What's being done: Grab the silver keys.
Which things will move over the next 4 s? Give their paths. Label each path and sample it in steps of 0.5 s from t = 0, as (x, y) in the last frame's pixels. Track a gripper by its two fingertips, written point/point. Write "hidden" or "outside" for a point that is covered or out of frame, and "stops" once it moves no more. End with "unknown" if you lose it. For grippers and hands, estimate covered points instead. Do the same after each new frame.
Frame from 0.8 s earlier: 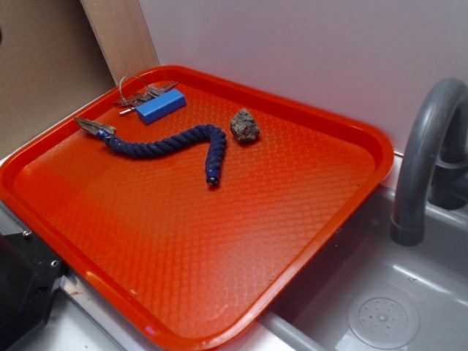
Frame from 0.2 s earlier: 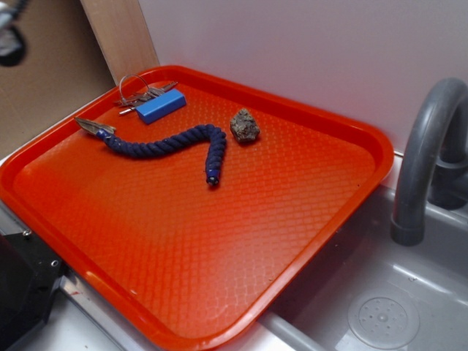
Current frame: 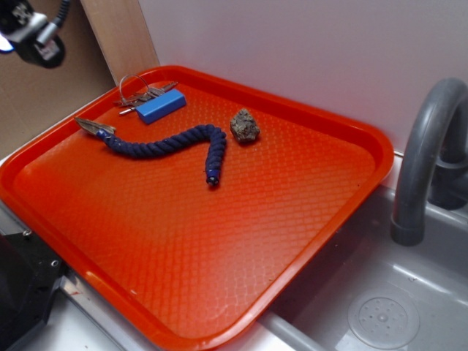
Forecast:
silver keys on wire ring: (144, 95) (144, 95) (144, 95) (144, 95) (144, 95) (144, 95) (140, 97) (131, 75) (122, 53)
blue rectangular block: (161, 106) (161, 106) (161, 106) (161, 106) (161, 106) (161, 106) (173, 103) stops
robot's right gripper: (9, 43)/(47, 53) (66, 70)/(111, 74) (80, 82)/(125, 80) (86, 84)/(128, 81) (83, 87)/(122, 80) (100, 100)/(139, 96) (132, 95)/(157, 92) (139, 93)/(150, 92) (113, 40)/(122, 42)

